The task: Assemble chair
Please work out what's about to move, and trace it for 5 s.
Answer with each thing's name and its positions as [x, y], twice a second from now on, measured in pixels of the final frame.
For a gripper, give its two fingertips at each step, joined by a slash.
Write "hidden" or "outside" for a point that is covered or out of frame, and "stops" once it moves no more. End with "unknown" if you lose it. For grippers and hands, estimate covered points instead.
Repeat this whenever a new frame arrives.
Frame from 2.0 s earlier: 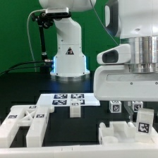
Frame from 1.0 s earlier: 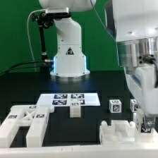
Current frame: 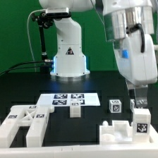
gripper: [134, 99]/[141, 106] [134, 98]/[141, 105] [109, 92]/[124, 96] [106, 94]/[130, 96] [81, 107]/[108, 108] [78, 109]/[106, 109] [58, 105]/[84, 105] [53, 103]/[78, 102] [63, 98]/[86, 98] [62, 102]/[85, 104] [65, 106]/[87, 108]

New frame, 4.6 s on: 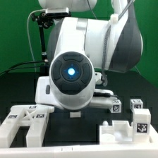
white chair leg: [75, 108] [75, 108] [75, 106] [77, 97] [80, 89] [85, 89] [93, 94] [101, 99] [106, 105] [109, 112] [109, 118]
gripper: [64, 103]/[86, 105] [65, 106]/[86, 108] [70, 106]/[80, 107] [71, 104]/[80, 105] [75, 83]/[86, 83] [93, 81]/[105, 80] [99, 76]/[112, 75] [95, 90]/[109, 89] [95, 95]/[110, 95] [101, 104]/[115, 103] [101, 110]/[114, 110]

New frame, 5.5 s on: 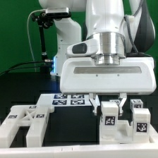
white chair leg: [141, 127] [140, 127] [140, 127] [140, 127] [140, 127] [140, 127] [141, 127] [144, 128] stops
white chair leg: [109, 124] [105, 125] [104, 124] [104, 124] [104, 124] [104, 124] [104, 124] [108, 124] [110, 125] stops
gripper: [101, 115]/[115, 115] [96, 116]/[117, 116] [91, 116]/[122, 116] [88, 106]/[120, 104] [89, 115]/[120, 113] [94, 119]/[113, 118] [98, 118]/[111, 119] [108, 118]/[114, 121] [107, 117]/[116, 123] [93, 114]/[122, 115] [96, 116]/[127, 113]

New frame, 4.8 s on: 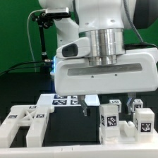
gripper: [91, 115]/[123, 114] [101, 115]/[120, 115] [106, 115]/[118, 117] [111, 115]/[113, 119] [101, 116]/[121, 121] [97, 118]/[127, 119] [102, 118]/[124, 119] [108, 119]/[117, 122] [111, 118]/[114, 123] [101, 118]/[126, 123] [96, 119]/[128, 121]

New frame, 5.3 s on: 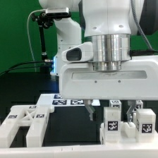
gripper: [95, 120]/[126, 121] [104, 120]/[117, 122] [112, 119]/[115, 123] [108, 116]/[123, 125] [100, 118]/[129, 123] [100, 120]/[125, 121] [106, 119]/[119, 122] [109, 118]/[112, 123] [107, 116]/[118, 125] [99, 118]/[129, 122] [97, 122]/[123, 123]

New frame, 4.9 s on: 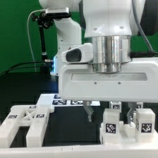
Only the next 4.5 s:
white chair leg: [145, 128] [145, 128] [145, 127] [146, 127] [145, 128] [145, 128] [145, 127] [145, 127] [144, 127] [142, 128]
white chair leg: [111, 128] [110, 128] [110, 127] [111, 128] [111, 129] [111, 129] [111, 129] [111, 128] [110, 128] [108, 128]
gripper: [94, 121]/[126, 123] [103, 121]/[117, 123] [106, 119]/[111, 123] [111, 119]/[110, 124] [108, 117]/[123, 126] [101, 119]/[128, 125] [100, 121]/[124, 123] [106, 121]/[118, 123] [111, 119]/[114, 124] [110, 119]/[109, 124]

